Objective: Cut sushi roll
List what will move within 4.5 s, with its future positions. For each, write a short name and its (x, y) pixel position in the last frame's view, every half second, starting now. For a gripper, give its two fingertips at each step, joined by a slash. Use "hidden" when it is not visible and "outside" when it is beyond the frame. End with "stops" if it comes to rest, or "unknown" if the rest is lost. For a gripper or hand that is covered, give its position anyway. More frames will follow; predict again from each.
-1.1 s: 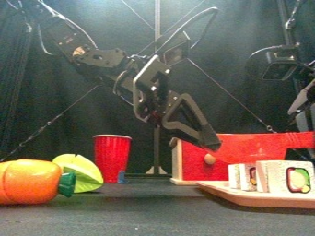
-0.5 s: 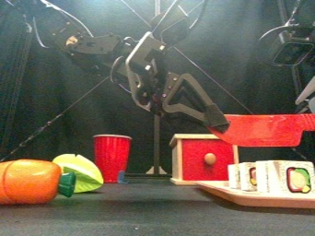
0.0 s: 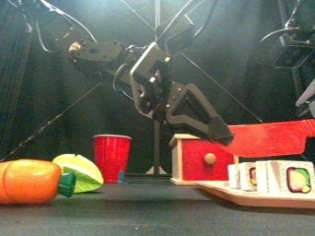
red toy knife: (271, 139) (270, 143) (270, 145) (271, 144) (272, 143) (273, 142) (273, 144) (273, 151) (275, 172) (272, 177)
left gripper: (228, 144)/(232, 138) (228, 147)/(232, 141) (228, 148)/(232, 142) (228, 147)/(233, 141) (229, 146)/(233, 140) (230, 145)/(235, 139) (230, 147)/(234, 141) (230, 153)/(235, 147) (232, 175)/(237, 169) (228, 178)/(233, 172)

